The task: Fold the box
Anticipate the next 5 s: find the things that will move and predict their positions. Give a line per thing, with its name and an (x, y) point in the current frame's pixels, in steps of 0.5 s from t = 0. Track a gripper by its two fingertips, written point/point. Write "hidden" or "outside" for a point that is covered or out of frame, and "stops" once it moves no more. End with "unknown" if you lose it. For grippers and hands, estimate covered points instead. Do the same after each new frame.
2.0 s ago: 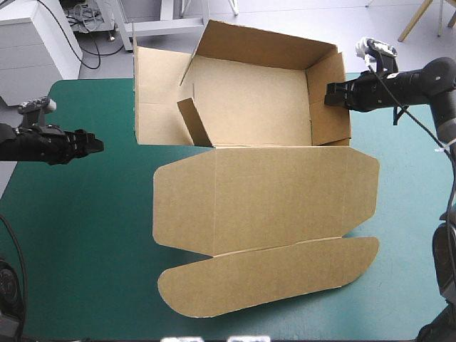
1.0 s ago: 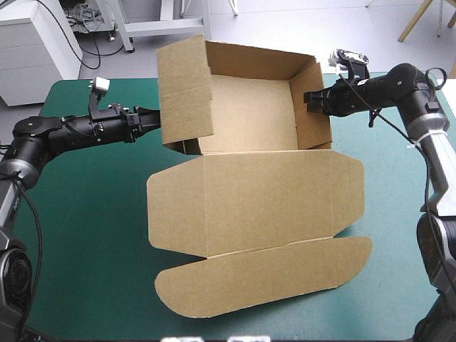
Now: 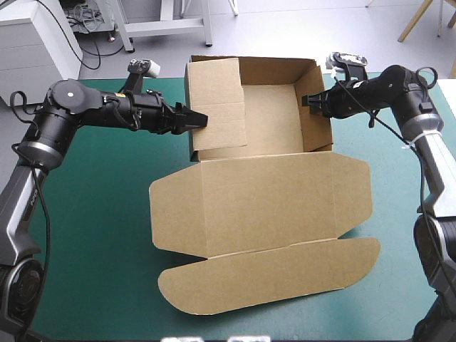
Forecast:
brown cardboard box: (261, 187) (254, 190) (244, 190) (242, 195) (239, 205) (244, 214) stops
left gripper: (207, 117)/(207, 124) (206, 122)/(204, 128) (197, 121)/(194, 127) (189, 126)/(185, 134) (190, 134)/(185, 142) (196, 144)/(193, 151) (199, 137)/(194, 148) (201, 127)/(194, 142) (187, 108)/(178, 129) (152, 116)/(135, 133) (120, 183)/(87, 176)
right gripper: (310, 109)/(316, 110) (304, 114)/(310, 115) (299, 119)/(304, 121) (299, 126)/(304, 129) (298, 140)/(303, 142) (301, 149)/(307, 151) (296, 148)/(304, 147) (290, 144)/(301, 139) (293, 138)/(303, 126) (300, 135)/(307, 117) (296, 141)/(304, 124)

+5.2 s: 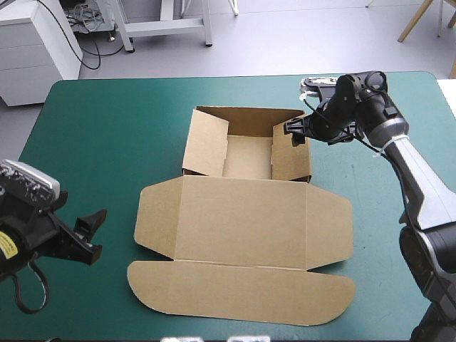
brown cardboard box: (244, 215) (271, 210) (297, 205) (348, 196) (371, 205) (378, 209) stops
left gripper: (106, 210)/(67, 193) (105, 227)/(68, 210) (104, 243)/(69, 228) (102, 247)/(69, 232) (101, 246)/(67, 232) (100, 246)/(66, 232) (101, 241)/(67, 226) (90, 228)/(52, 215) (82, 219)/(42, 210) (91, 232)/(55, 222) (103, 255)/(76, 246)
right gripper: (294, 143)/(303, 127) (320, 142)/(327, 133) (345, 141)/(352, 139) (413, 138)/(420, 139) (447, 156)/(450, 158) (449, 166)/(455, 157) (448, 145)/(455, 130) (415, 118)/(422, 93) (352, 144)/(358, 114) (347, 191)/(361, 178) (357, 247)/(364, 241)

